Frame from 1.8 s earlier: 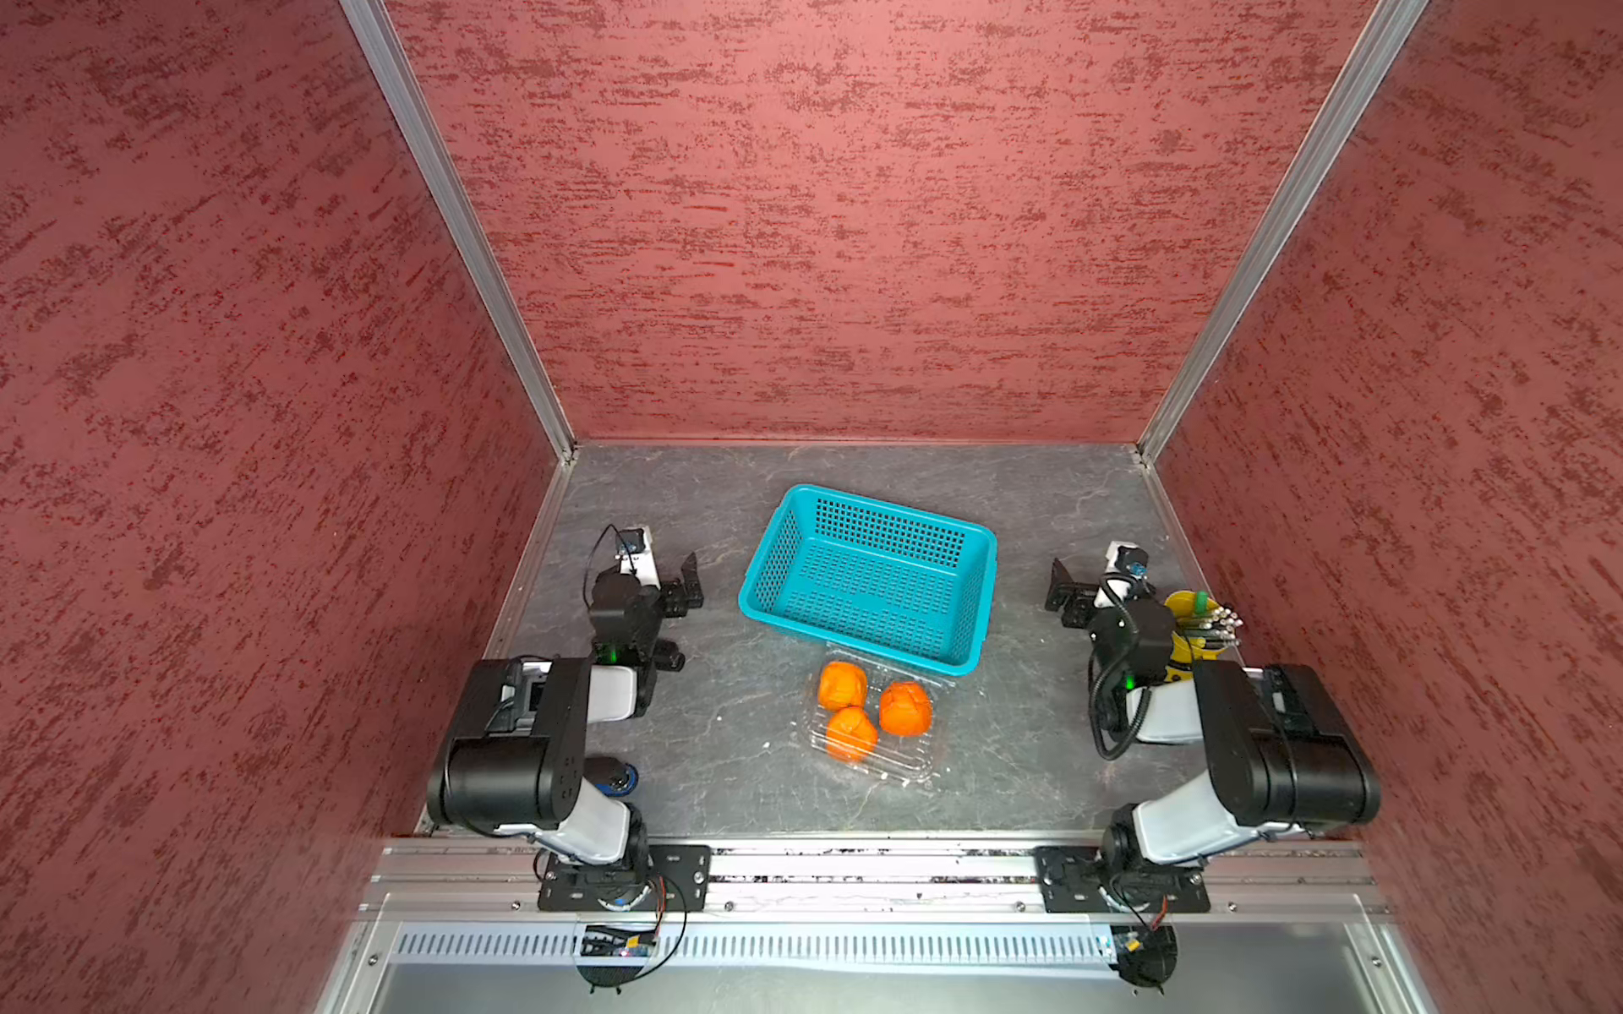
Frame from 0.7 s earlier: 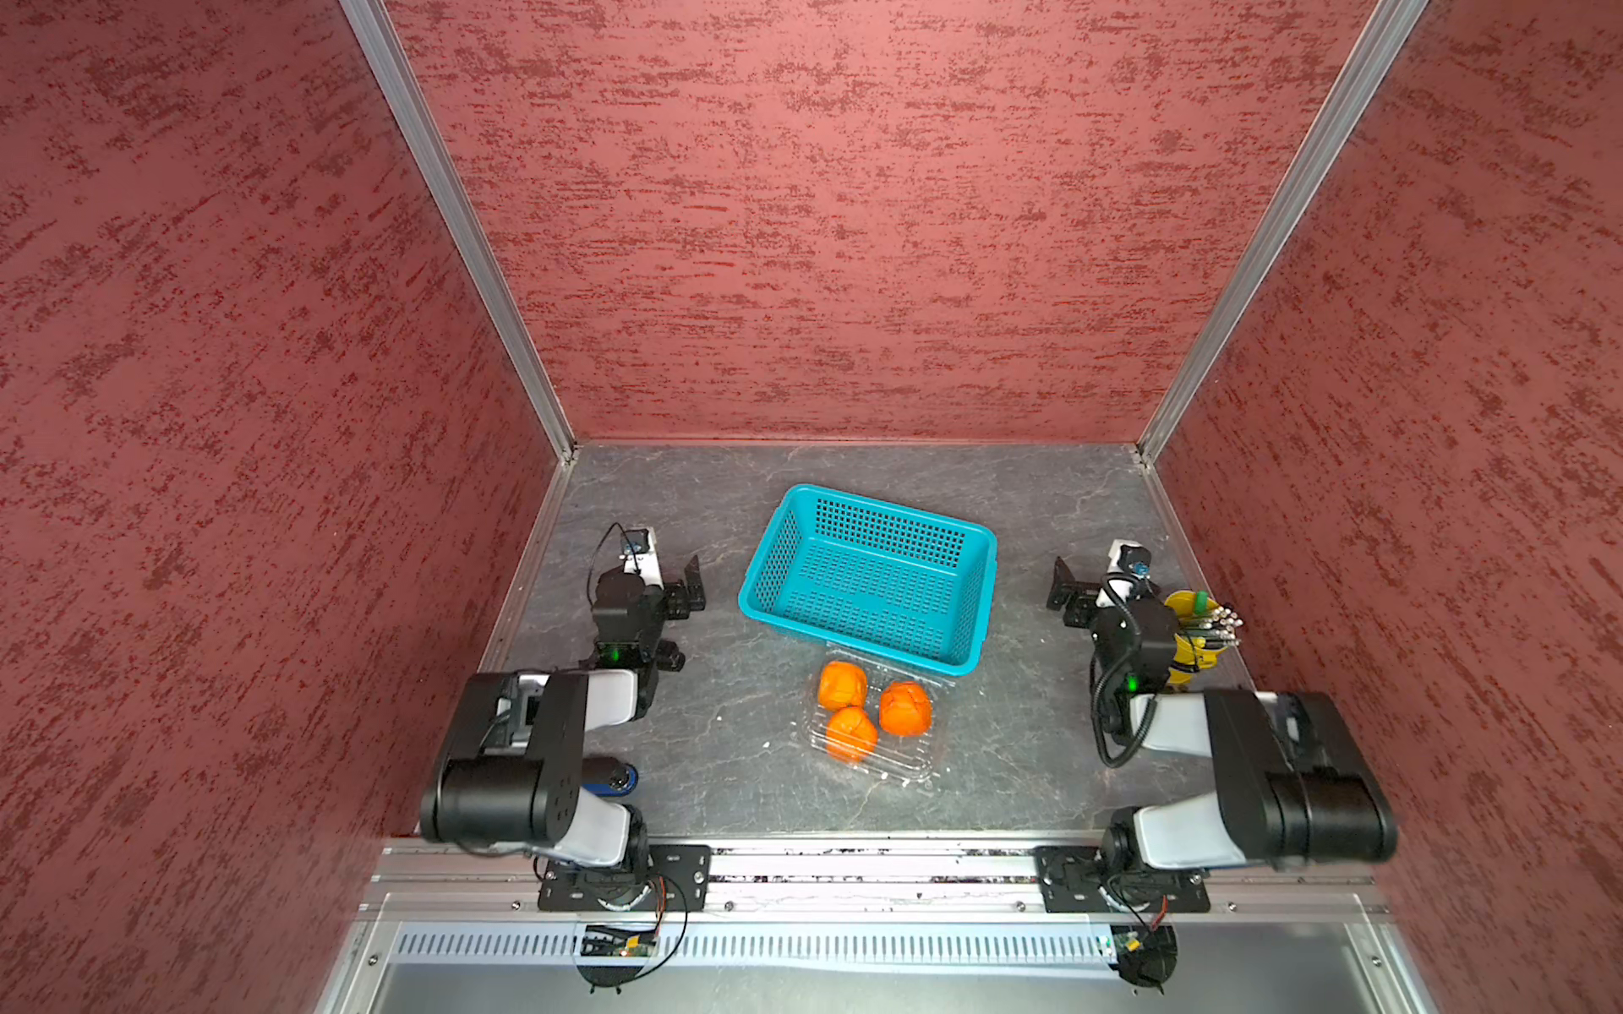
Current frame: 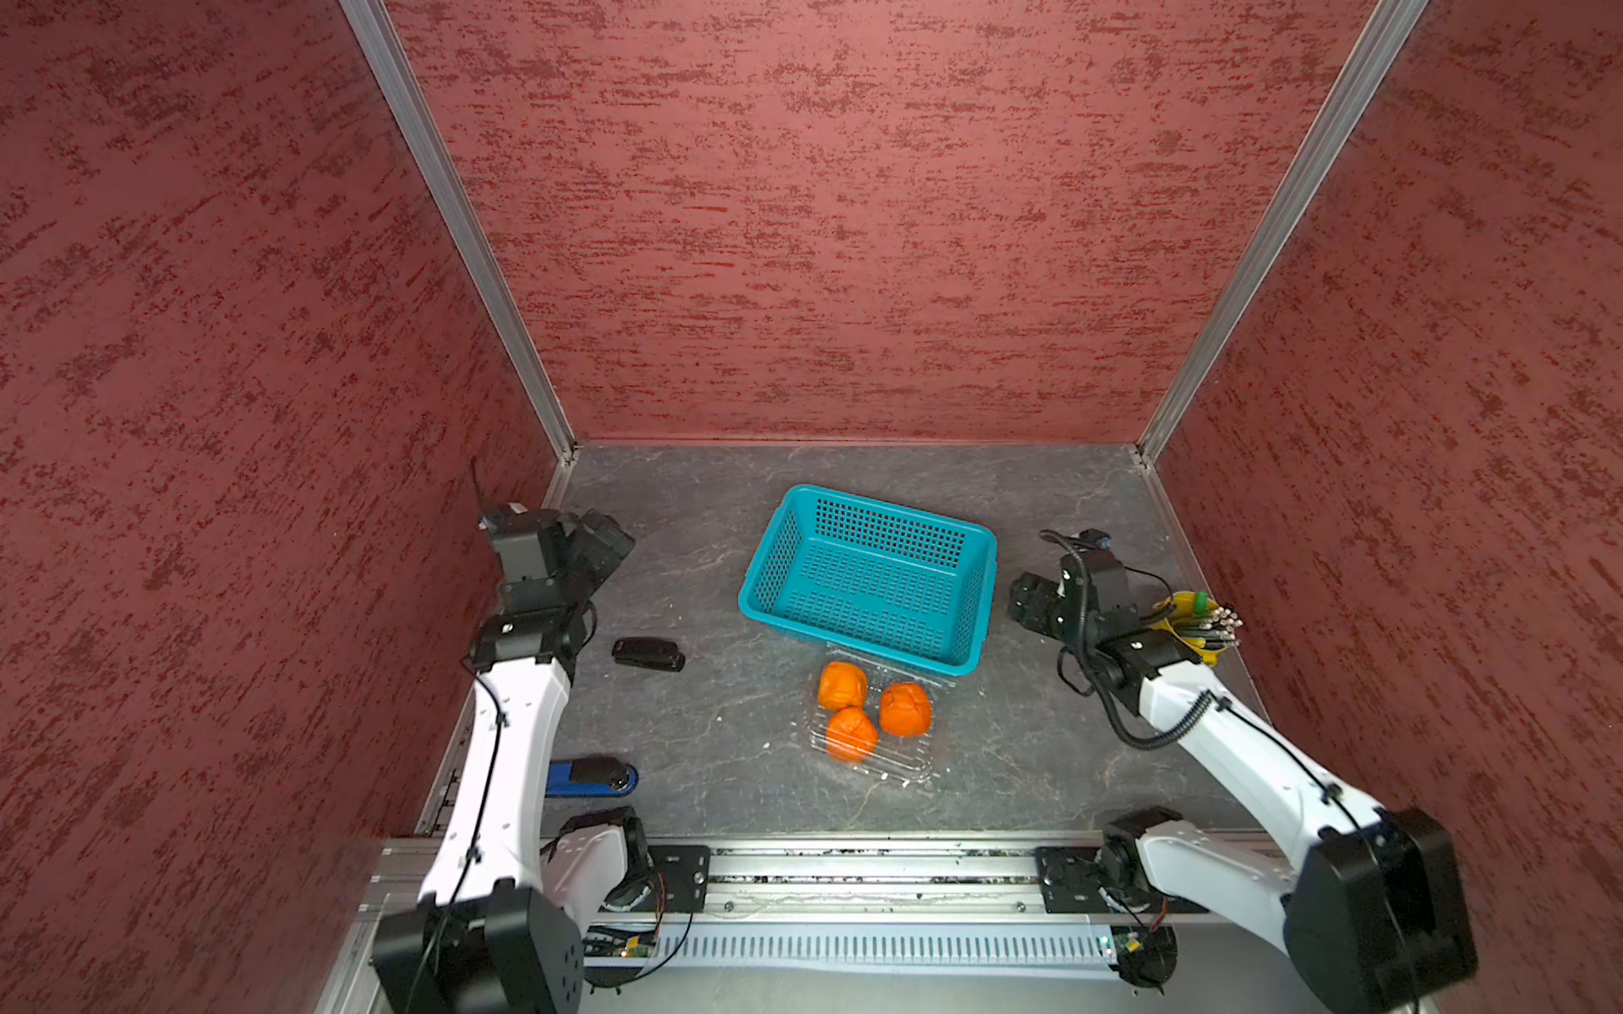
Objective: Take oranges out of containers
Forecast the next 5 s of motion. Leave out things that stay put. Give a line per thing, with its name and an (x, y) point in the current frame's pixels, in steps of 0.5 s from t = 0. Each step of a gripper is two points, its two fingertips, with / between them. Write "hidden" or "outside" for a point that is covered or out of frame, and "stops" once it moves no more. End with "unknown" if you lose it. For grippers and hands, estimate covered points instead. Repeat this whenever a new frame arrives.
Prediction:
teal plastic basket: (870, 578) (870, 578) (866, 539) (870, 522) stops
clear plastic clamshell container: (875, 717) (875, 717) (875, 717) (875, 717) (875, 717) (868, 712) (856, 678) (851, 640) stops
orange: (842, 684) (842, 684) (842, 684) (842, 684) (842, 684) (835, 683) (820, 658) (812, 621) stops
orange: (905, 710) (905, 710) (905, 710) (905, 710) (905, 710) (898, 706) (886, 672) (877, 632) stops
orange: (849, 735) (849, 735) (849, 735) (849, 735) (849, 735) (842, 731) (830, 700) (826, 662) stops
robot's left gripper: (567, 571)/(613, 521) (693, 568)/(740, 535) (755, 539)/(791, 514) (741, 519)/(784, 486) (724, 590)/(783, 570) (771, 681)/(828, 667) (795, 673)/(848, 652) (766, 633)/(817, 608) (811, 726)/(841, 723) (837, 709)/(864, 703) (813, 684)/(838, 674)
robot's right gripper: (1011, 587)/(1059, 604) (961, 571)/(997, 588) (949, 510)/(966, 520) (956, 481)/(995, 503) (963, 631)/(1012, 647) (907, 723)/(949, 737) (891, 662)/(923, 678) (903, 619)/(940, 639) (930, 677)/(936, 681) (905, 642)/(923, 654) (897, 632)/(912, 643)

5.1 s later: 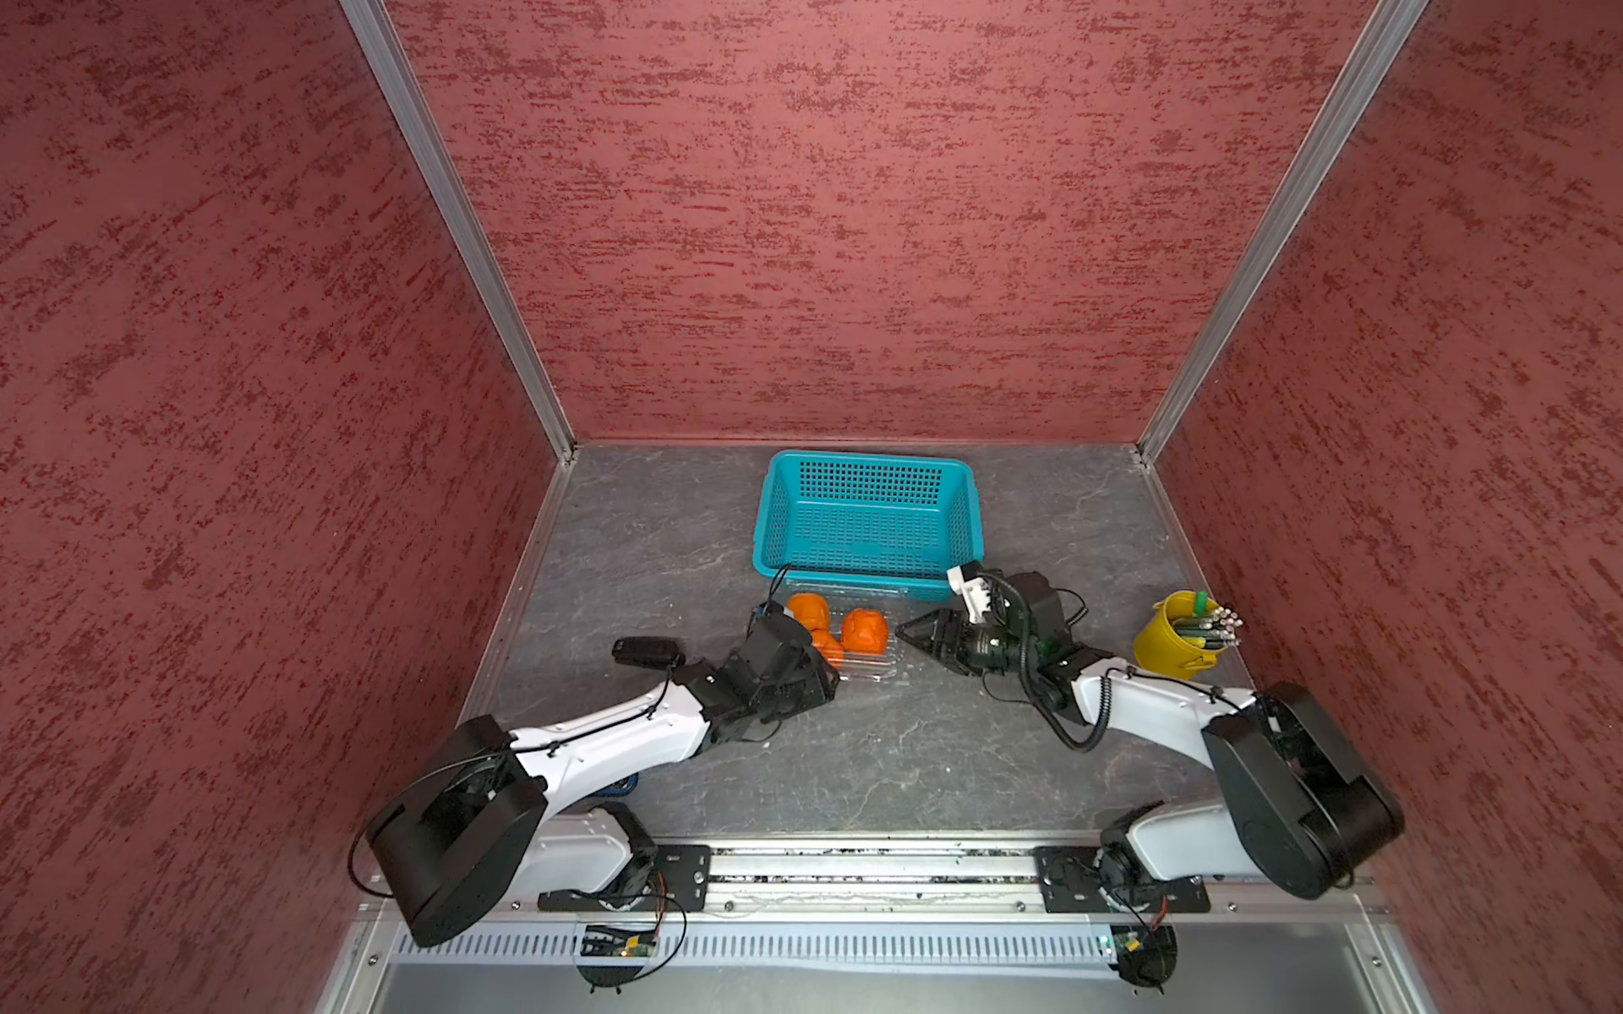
robot's left gripper: (812, 686)/(837, 676) (779, 690)/(812, 676) (728, 673)/(780, 639) (754, 643)/(802, 613) stops

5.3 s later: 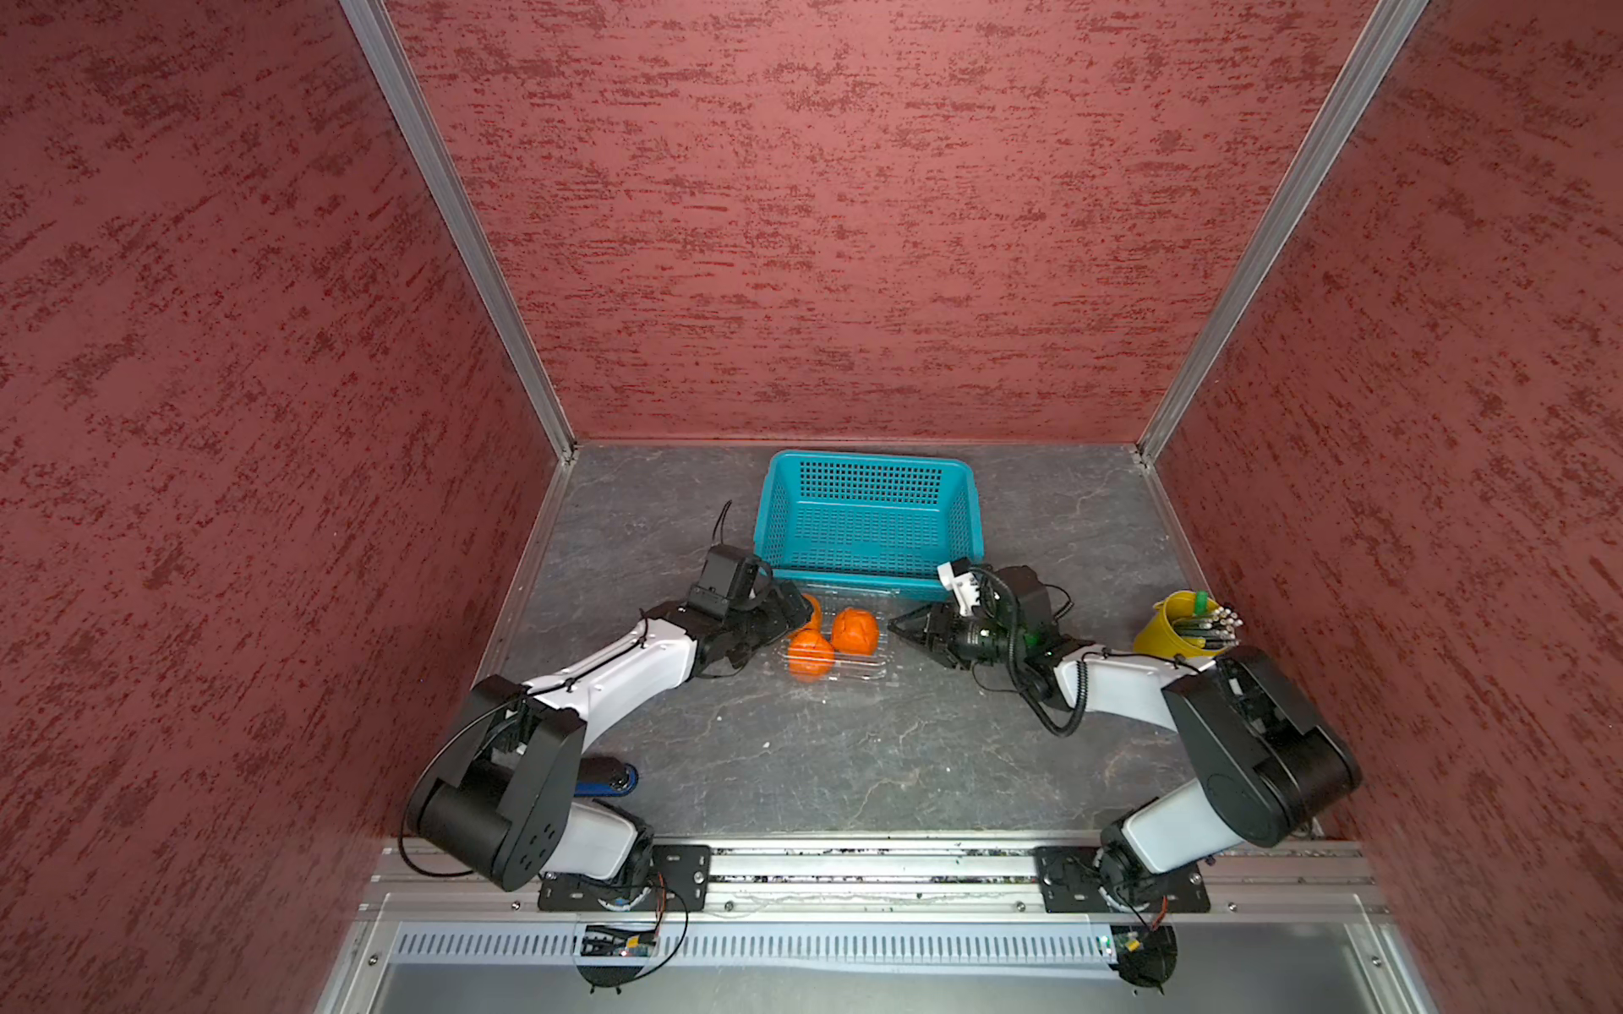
robot's left gripper: (765, 638)/(811, 608) (765, 638)/(811, 608) (765, 637)/(810, 607) (764, 636)/(809, 606) (763, 635)/(808, 605) (762, 634)/(807, 604) (757, 635)/(803, 605) (736, 649)/(787, 625) (797, 710)/(847, 698) (779, 700)/(822, 681) (778, 705)/(819, 684)
robot's right gripper: (888, 626)/(899, 637) (892, 629)/(904, 640) (886, 631)/(897, 641) (874, 636)/(882, 646) (877, 654)/(885, 665) (875, 661)/(882, 670) (879, 667)/(880, 669) (879, 665)/(880, 667) (877, 663)/(879, 665) (870, 663)/(871, 665) (862, 663)/(864, 666)

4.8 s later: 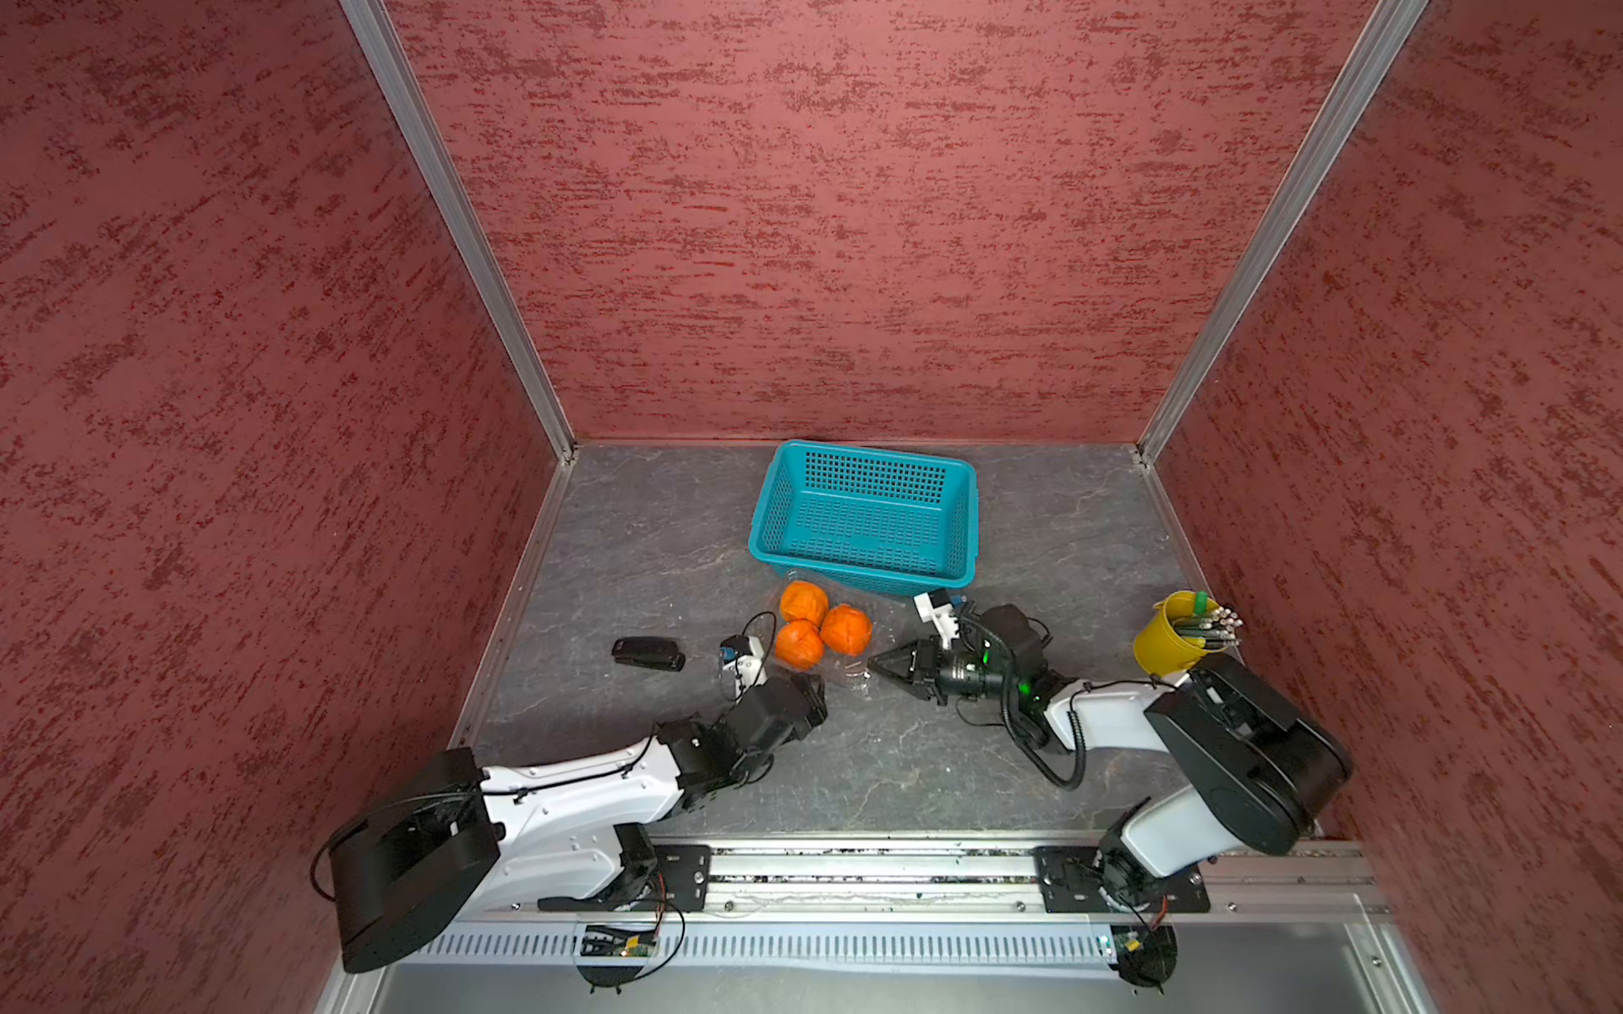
orange: (796, 644) (791, 641) (781, 626) (781, 626) (782, 624) (788, 611) (779, 611) (779, 613) (788, 618) (796, 644) (796, 646)
robot's left gripper: (780, 701)/(821, 682) (762, 707)/(804, 681) (758, 698)/(797, 669) (728, 648)/(769, 609) (712, 627)/(749, 585) (766, 625)/(795, 601) (763, 654)/(792, 630) (713, 608)/(750, 569) (751, 590)/(783, 562) (751, 647)/(785, 623) (753, 649)/(787, 623)
robot's right gripper: (867, 665)/(869, 667) (857, 668)/(858, 670) (848, 674)/(850, 677) (852, 663)/(867, 675) (849, 661)/(862, 673) (842, 653)/(854, 665) (842, 640)/(854, 655) (851, 639)/(864, 655) (852, 638)/(865, 654) (880, 640)/(893, 657) (890, 646)/(904, 661)

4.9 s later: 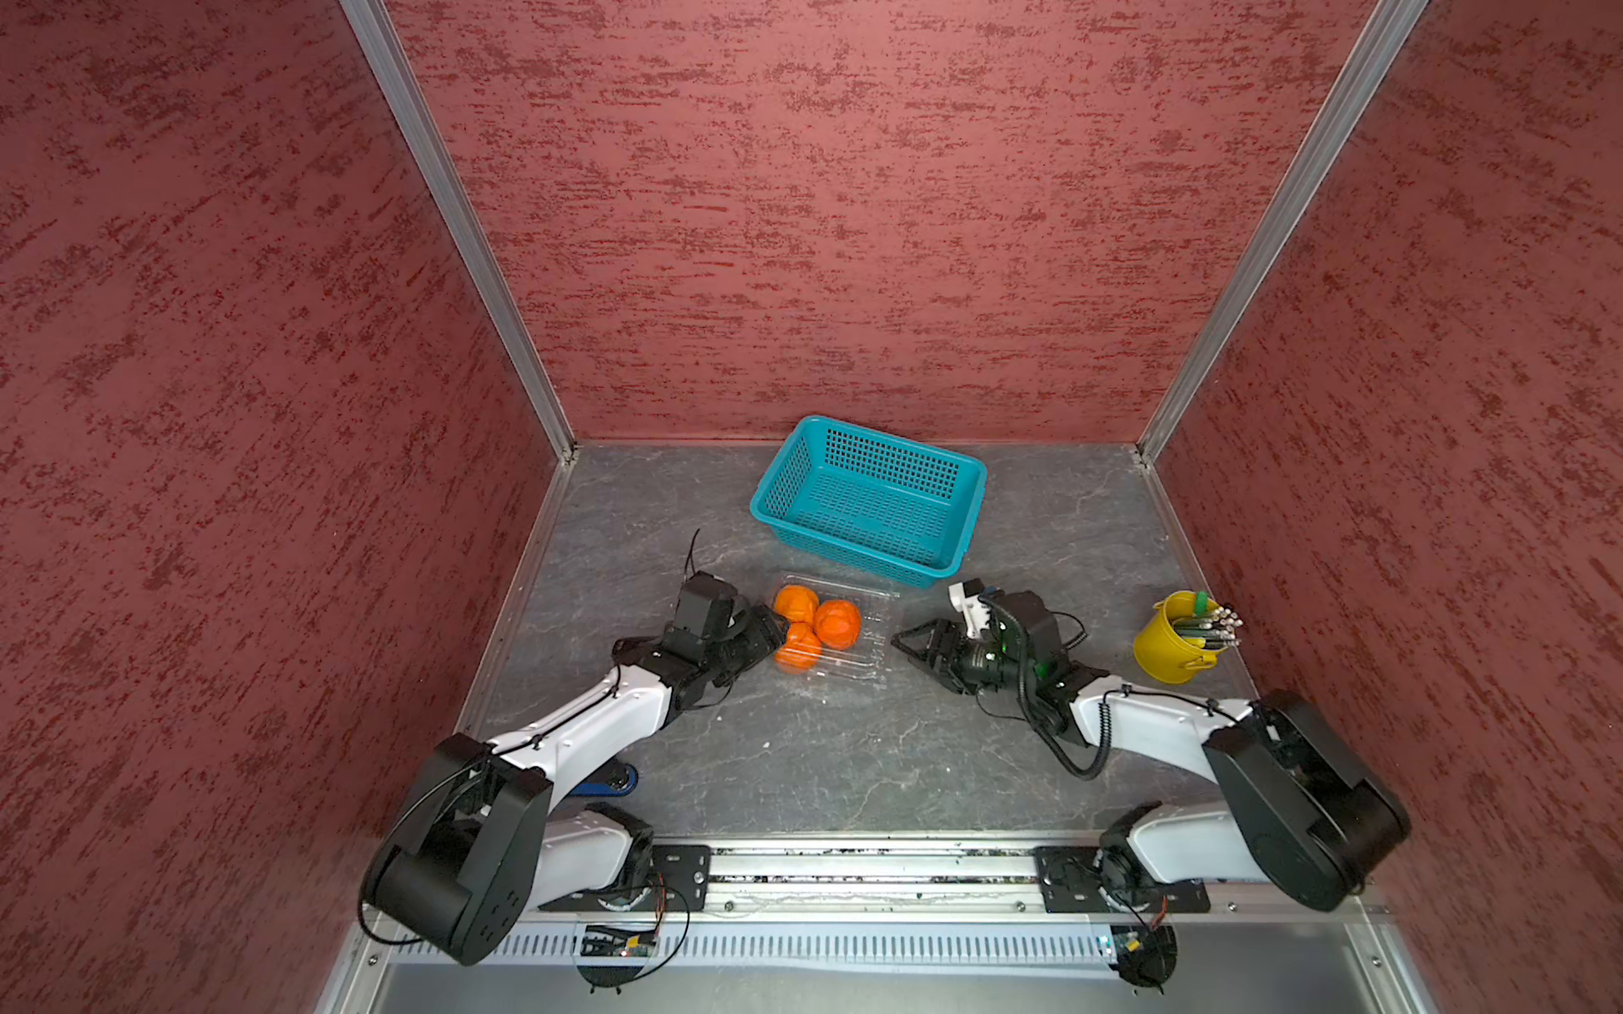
orange: (796, 646) (796, 646) (796, 642) (799, 644) (801, 651) (805, 660) (815, 662) (827, 666) (827, 669) (817, 668) (810, 656)
robot's left gripper: (753, 649)/(787, 624) (753, 648)/(787, 623) (759, 645)/(793, 620) (764, 642)/(798, 617) (767, 645)/(810, 626) (762, 651)/(809, 635) (768, 655)/(817, 643) (755, 653)/(814, 636) (739, 660)/(797, 637) (765, 743)/(819, 722) (801, 712)/(849, 689)
robot's right gripper: (892, 641)/(907, 658) (880, 648)/(893, 662) (867, 644)/(874, 656) (866, 650)/(867, 654) (867, 654)/(870, 666) (868, 652)/(872, 668) (874, 626)/(875, 641) (877, 627)/(880, 639) (885, 634)/(888, 644) (875, 628)/(877, 637) (864, 637)/(867, 647)

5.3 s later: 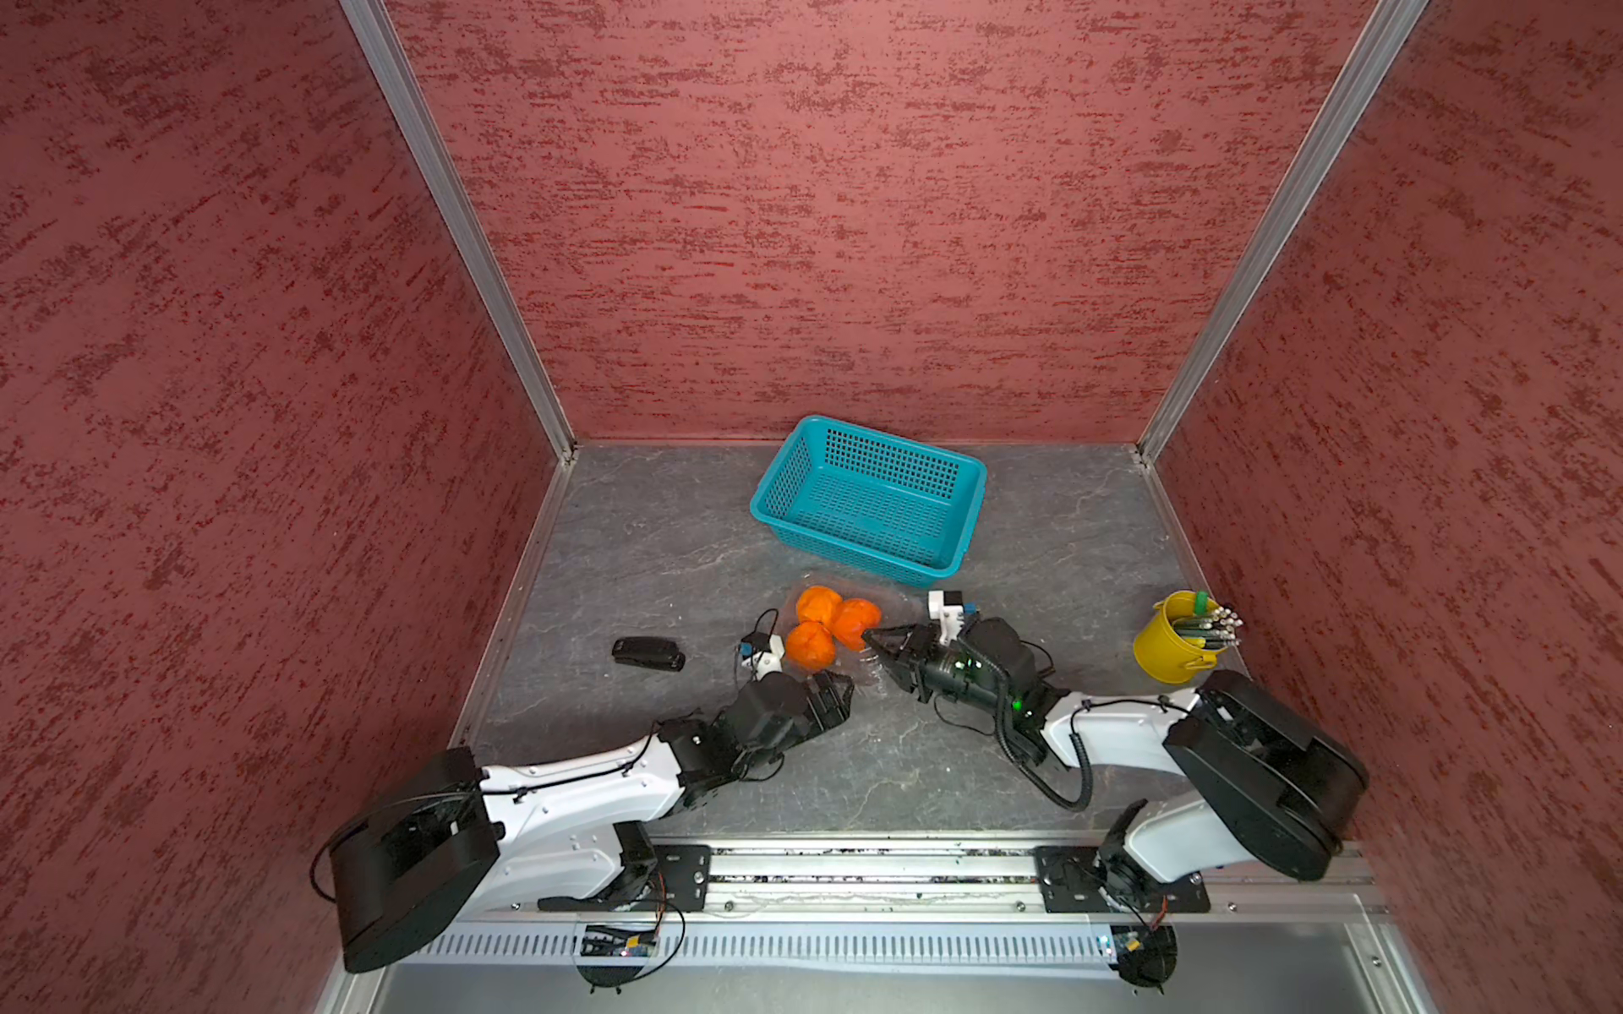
clear plastic clamshell container: (844, 631) (842, 631) (838, 631) (840, 631) (844, 628) (839, 624) (829, 618) (842, 634) (865, 667) stops
orange: (819, 606) (814, 606) (811, 606) (815, 603) (822, 601) (816, 600) (801, 603) (802, 628) (813, 655) stops
orange: (857, 624) (852, 624) (843, 631) (840, 638) (845, 636) (843, 635) (830, 647) (822, 692) (823, 725) stops
orange: (809, 646) (806, 644) (798, 645) (797, 643) (802, 636) (800, 638) (789, 645) (783, 662) (780, 683) stops
robot's left gripper: (803, 706)/(851, 683) (806, 701)/(843, 680) (767, 694)/(789, 676) (767, 671)/(781, 660) (778, 654)/(780, 653) (779, 665)/(780, 664) (771, 672)/(772, 671) (756, 682)/(757, 681) (726, 695)/(768, 669) (667, 650)/(713, 603) (657, 657)/(700, 607)
robot's right gripper: (863, 636)/(865, 645) (857, 641)/(858, 647) (852, 646)/(853, 652) (854, 647)/(855, 653) (858, 651)/(858, 657) (880, 619)/(879, 626) (889, 589)/(881, 609) (902, 555)/(887, 585) (924, 506)/(931, 532) (809, 697)/(852, 674) (803, 734)/(843, 705)

